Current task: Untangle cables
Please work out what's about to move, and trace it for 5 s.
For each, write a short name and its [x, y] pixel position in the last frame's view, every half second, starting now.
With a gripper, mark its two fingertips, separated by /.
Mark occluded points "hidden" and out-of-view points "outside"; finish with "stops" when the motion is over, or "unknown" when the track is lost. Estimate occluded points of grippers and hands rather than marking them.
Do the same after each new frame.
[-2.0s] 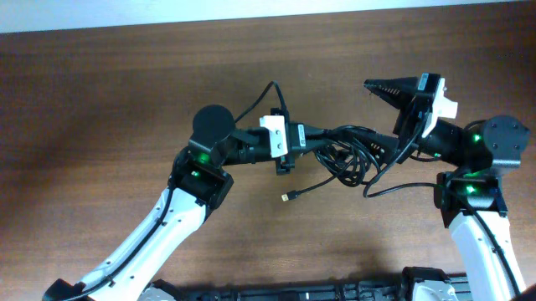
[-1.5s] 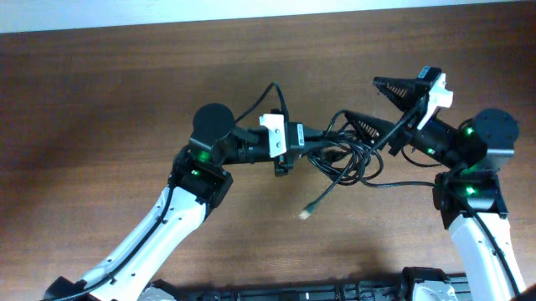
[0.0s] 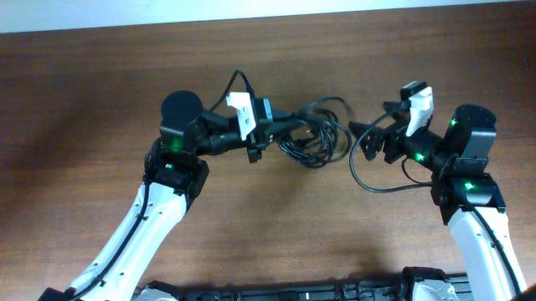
tangled black cable bundle: [314, 135] [318, 131] [322, 126] [331, 125] [343, 128] [350, 118] [354, 104] [338, 120] [337, 117] [315, 121] [293, 125]
robot's left gripper: [301, 118]/[302, 120] [291, 104]/[292, 106] [300, 103]/[301, 104] [319, 107]/[320, 108] [332, 112]/[333, 114] [297, 85]/[327, 118] [299, 97]/[322, 135] [306, 101]/[321, 131] [311, 112]/[312, 113] [273, 110]/[274, 111] [270, 123]/[271, 124]
robot's right gripper: [350, 126]/[380, 107] [340, 146]/[354, 117] [343, 141]/[351, 120] [344, 140]/[347, 129] [346, 135]/[346, 134] [351, 117]/[352, 117] [354, 109]/[354, 108] [338, 127]/[338, 126] [334, 132]/[339, 111] [331, 126]/[343, 96] [332, 118]/[345, 90]

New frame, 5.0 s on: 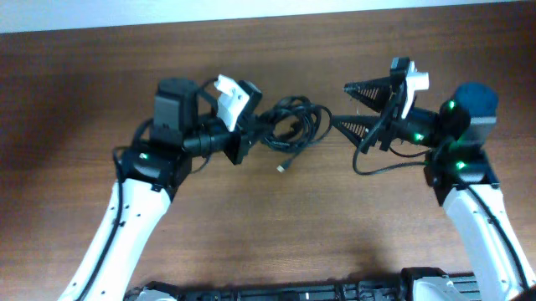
tangled black cable bundle: [293, 125] [317, 140] [325, 146] [334, 143] [344, 150] [343, 147] [335, 138] [332, 128] [330, 120] [330, 116] [329, 112]
robot's left gripper: [270, 123]/[271, 124] [294, 131]/[295, 133] [303, 137]/[304, 139] [310, 133]/[311, 135] [323, 137]/[324, 140] [319, 131]/[320, 133] [303, 122]/[304, 124] [293, 114]/[294, 115] [289, 106]/[290, 107] [286, 102]/[287, 102] [265, 89]/[266, 89]
robot's right gripper: [332, 118]/[345, 90] [351, 135]/[376, 100] [351, 154]/[361, 123] [352, 163]/[362, 126] [357, 146]/[357, 145] [357, 142]/[357, 142] [356, 135]/[357, 134] [356, 134]/[357, 133] [363, 132]/[363, 132] [371, 135]/[376, 129] [367, 142]/[388, 120]

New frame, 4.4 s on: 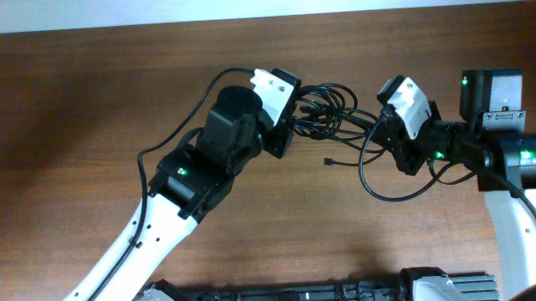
tangled black cable bundle: [330, 116] [329, 113] [328, 110] [333, 113] [338, 117] [340, 120] [339, 123] [340, 126] [335, 125] [326, 117] [318, 114]
robot's left gripper: [287, 103]/[289, 104] [258, 89]/[260, 90] [286, 96]/[288, 97] [303, 107]/[304, 108] [311, 113]/[312, 115] [317, 118]/[318, 119] [322, 112]/[323, 114] [324, 114]/[325, 115] [315, 104]/[316, 105] [297, 94]/[299, 95] [280, 93]/[282, 93]
robot's right gripper: [370, 132]/[370, 132] [370, 143]/[392, 121] [357, 148]/[371, 117] [356, 140]/[368, 106] [357, 135]/[368, 100] [360, 125]/[365, 113] [358, 137]/[365, 114] [362, 127]/[362, 126] [358, 144]/[358, 144] stops

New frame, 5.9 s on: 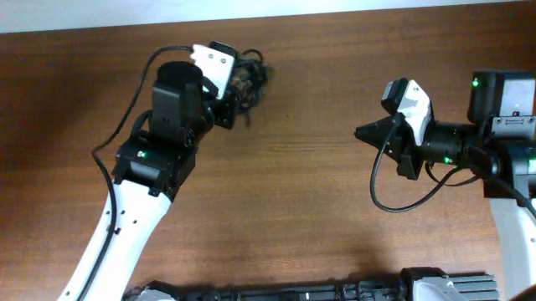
tangled black cable bundle: [247, 83] [292, 102] [323, 118] [327, 116] [326, 116] [325, 109] [328, 106] [332, 114] [319, 124] [303, 124] [303, 125]
robot's left gripper: [228, 77]/[229, 77] [272, 85]/[273, 86] [300, 96]/[300, 98] [306, 109]/[306, 110] [299, 98]/[300, 99] [295, 86]/[296, 87] [308, 100]/[308, 101] [311, 114]/[311, 116] [286, 100]/[287, 101] [281, 108]/[281, 110] [285, 111]/[285, 112]
robot's right gripper: [356, 132]/[357, 132] [355, 144]/[367, 121] [354, 138]/[373, 106] [369, 91]/[403, 81] [374, 94]/[411, 89] [362, 103]/[397, 83] [358, 105]/[391, 80] [386, 83]/[430, 80] [376, 91]/[417, 86] [341, 129]/[362, 93] [340, 135]/[357, 97]

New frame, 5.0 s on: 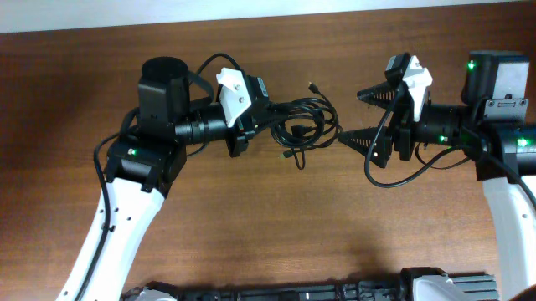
tangled black cable bundle: [303, 125] [303, 125] [300, 129] [304, 133] [309, 131] [314, 127] [319, 140] [324, 153] [324, 137] [323, 114] [329, 98]
robot's left gripper: [285, 111]/[285, 112] [285, 110]/[285, 111] [284, 112]/[285, 114] [288, 119]/[289, 120] [292, 109]/[293, 110] [305, 110]/[306, 111] [323, 124]/[324, 125] [315, 143]/[316, 144] [286, 117]/[287, 118] [289, 89]/[290, 90] [314, 86]/[315, 87]
robot's right gripper: [340, 135]/[357, 97] [340, 135]/[357, 97] [340, 135]/[357, 97] [340, 135]/[358, 97] [349, 119]/[382, 97] [333, 125]/[371, 94] [349, 103]/[394, 78] [368, 80]/[420, 68] [356, 100]/[404, 87] [350, 110]/[398, 98] [336, 110]/[380, 104]

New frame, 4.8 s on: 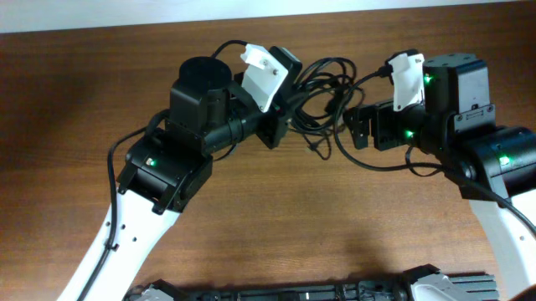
tangled black cable bundle: [322, 100] [339, 97] [348, 102] [370, 110] [362, 106] [360, 103] [360, 100] [359, 98] [359, 98] [358, 102] [357, 107]
robot's left gripper: [304, 90]/[305, 91] [318, 86]/[319, 87] [326, 96]/[327, 97] [262, 69]/[304, 103] [271, 90]/[305, 129] [307, 86]/[341, 116] [330, 103]/[330, 103] [332, 97]/[345, 105] [334, 95]/[344, 101] [338, 97]/[338, 97] [333, 98]/[334, 99]
robot's right gripper: [344, 116]/[391, 103] [338, 107]/[381, 110] [355, 114]/[358, 114] [385, 119]/[385, 119] [382, 115]/[382, 115] [373, 111]/[373, 111] [373, 108]/[374, 108] [373, 106]/[373, 106] [371, 106]/[371, 106] [371, 107]/[371, 107] [376, 112]/[377, 112]

